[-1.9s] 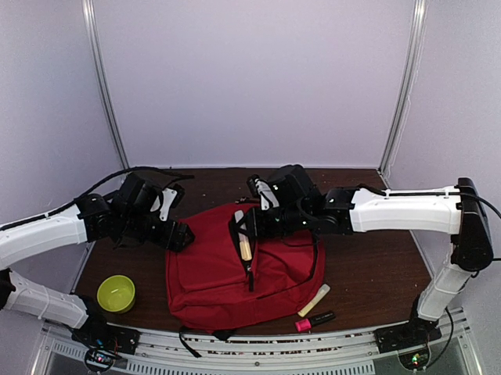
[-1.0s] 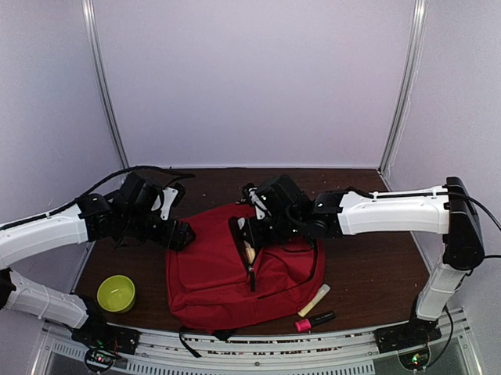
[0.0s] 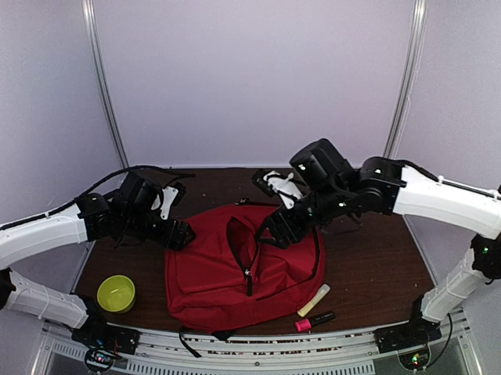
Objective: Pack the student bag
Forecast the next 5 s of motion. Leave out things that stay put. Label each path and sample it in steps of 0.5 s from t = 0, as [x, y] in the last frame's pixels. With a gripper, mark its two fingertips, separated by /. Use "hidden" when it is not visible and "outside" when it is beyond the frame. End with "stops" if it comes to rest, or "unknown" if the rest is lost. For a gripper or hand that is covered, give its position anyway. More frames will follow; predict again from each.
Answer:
black highlighter with pink cap: [315, 321] [315, 321] hidden hidden hidden hidden hidden hidden [314, 321] [313, 321] [296, 314]
right gripper: [259, 241]/[258, 233] [311, 326]/[307, 311] [316, 326]/[311, 313] [318, 327]/[313, 314] [319, 327]/[315, 314] [318, 328]/[314, 315] [317, 329]/[312, 316] [317, 328]/[313, 316] [315, 326]/[312, 316] [315, 325]/[313, 317] [298, 320]/[296, 311]

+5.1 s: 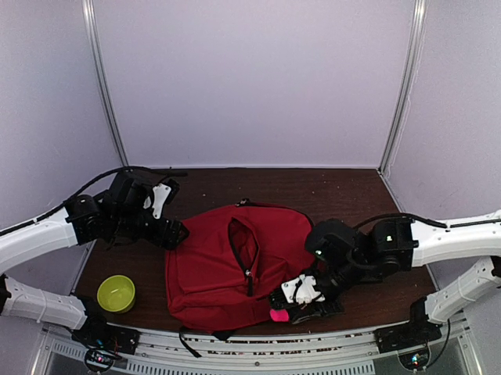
black highlighter with pink cap: [292, 312] [240, 215] [246, 231] [242, 253] [242, 253] [241, 255] [239, 260] [237, 264] stops
pale yellow highlighter: hidden [314, 300] [314, 300] [314, 300] [314, 300] [314, 303] [313, 315] [315, 323] [315, 324] [315, 324] hidden
left gripper: [185, 238]/[188, 234] [180, 243]/[184, 238] [180, 243]/[184, 238] [180, 243]/[184, 238] [181, 244]/[185, 239] [181, 244]/[185, 239] [182, 244]/[185, 240] [182, 245]/[186, 240] [179, 240]/[183, 236] [177, 241]/[180, 236] [175, 243]/[179, 238]
right gripper: [294, 319]/[291, 309] [237, 223]/[239, 216] [244, 235]/[246, 228] [260, 238]/[259, 228] [337, 249]/[335, 243] [322, 282]/[320, 277] [322, 301]/[319, 296] [324, 298]/[321, 293] [323, 327]/[318, 313] [328, 328]/[323, 315] [323, 329]/[318, 317]

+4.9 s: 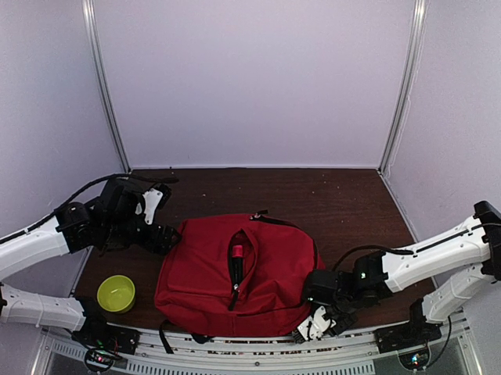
pale yellow highlighter: hidden hidden [315, 328] [266, 261] [241, 229] [245, 241] [241, 252] [243, 260] [244, 260] [244, 259] [239, 253]
left gripper: [175, 243]/[179, 238] [175, 243]/[179, 238] [175, 243]/[179, 238] [175, 245]/[179, 240] [177, 247]/[181, 243] [181, 250]/[185, 245] [182, 250]/[185, 245] [179, 250]/[182, 245] [174, 259]/[178, 254] [180, 269]/[184, 264] [203, 279]/[209, 273]
right gripper: [323, 329]/[319, 316] [320, 328]/[317, 319] [327, 327]/[323, 319] [267, 267]/[267, 261] [236, 239]/[238, 233] [241, 251]/[244, 245] [237, 257]/[240, 252] [252, 238]/[249, 230] [288, 228]/[285, 221] [306, 242]/[303, 237] [282, 196]/[279, 191]

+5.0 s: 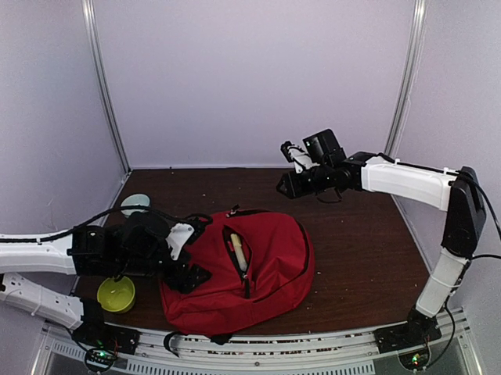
red backpack: [236, 273] [236, 273] [236, 273] [236, 273] [234, 270] [232, 267] [230, 265] stops
pale yellow highlighter: [239, 252] [239, 252] [239, 252] hidden hidden hidden hidden hidden [233, 238] stops
left gripper: [205, 280]/[211, 274] [241, 310]/[244, 295] [244, 296]/[246, 283] [245, 288]/[247, 284] [246, 276]/[249, 272] [247, 265]/[251, 261] [248, 255]/[252, 251] [249, 255]/[253, 251] [247, 255]/[251, 251] [231, 264]/[236, 259] [237, 262]/[241, 257]
right gripper: [280, 192]/[277, 187] [300, 184]/[299, 178] [296, 197]/[296, 193] [291, 201]/[291, 198] [281, 222]/[284, 214] [272, 244]/[278, 231] [263, 264]/[271, 247] [258, 265]/[268, 249] stops

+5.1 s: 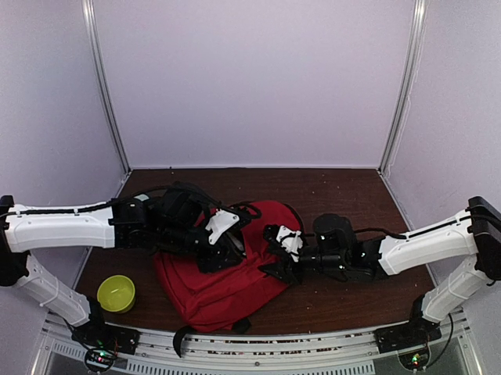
red backpack: [228, 264] [228, 264] [227, 265] [226, 265] [227, 269] [233, 271] [247, 255] stops
left gripper: [238, 262]/[242, 257] [232, 263]/[235, 259] [229, 255]/[233, 251] [219, 245]/[223, 242] [193, 232]/[196, 228] [189, 224]/[192, 221] [194, 217]/[196, 214] [192, 229]/[194, 225] [193, 238]/[195, 232] [193, 240]/[196, 231] [144, 209]/[144, 193]
right gripper: [258, 268]/[267, 251] [257, 269]/[265, 251] [248, 270]/[255, 255] [244, 264]/[247, 260] [254, 269]/[257, 265] [267, 263]/[270, 259] [286, 225]/[288, 221] [287, 214]/[287, 210] [283, 191]/[281, 186] [291, 208]/[288, 200] [357, 205]/[360, 192]

